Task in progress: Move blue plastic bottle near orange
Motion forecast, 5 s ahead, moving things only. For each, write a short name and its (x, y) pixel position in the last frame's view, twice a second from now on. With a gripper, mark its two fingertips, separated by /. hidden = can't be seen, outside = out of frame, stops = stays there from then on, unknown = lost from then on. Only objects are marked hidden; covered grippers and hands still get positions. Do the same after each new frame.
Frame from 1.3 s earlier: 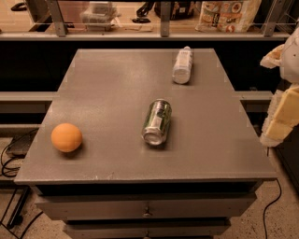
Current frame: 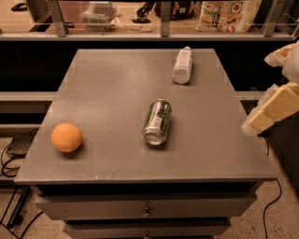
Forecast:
plastic bottle with blue and white label: (183, 65) (183, 65) (183, 65) (183, 65) (183, 65) (183, 65) (183, 65) (183, 65) (183, 65) (183, 65) (180, 59)
robot gripper with yellow fingers: (248, 130)/(249, 119) (231, 116)/(234, 105) (211, 101)/(215, 91) (193, 85)/(198, 77) (183, 69)/(189, 63) (175, 69)/(182, 63) (167, 70)/(175, 63) (160, 70)/(168, 63) (155, 70)/(163, 63) (157, 71)/(166, 65) (159, 67)/(167, 60)

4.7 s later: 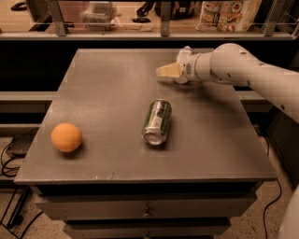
plastic bottle with blue and white label: (183, 65) (179, 55) (174, 45) (168, 38) (159, 37) (152, 42) (140, 52) (119, 70) (104, 88) (97, 99) (91, 111)
green soda can: (157, 122) (157, 122) (157, 122) (157, 122) (157, 122) (157, 122) (157, 122) (157, 122) (157, 122) (168, 124) (179, 127)
robot gripper with yellow fingers: (158, 72)/(167, 66) (160, 65)/(167, 57) (162, 58)/(168, 48) (160, 52)/(165, 41) (154, 51)/(157, 40) (148, 55)/(152, 43) (140, 66)/(143, 52) (123, 84)/(128, 68) (110, 101)/(116, 84) (105, 113)/(110, 95) (99, 126)/(105, 106)

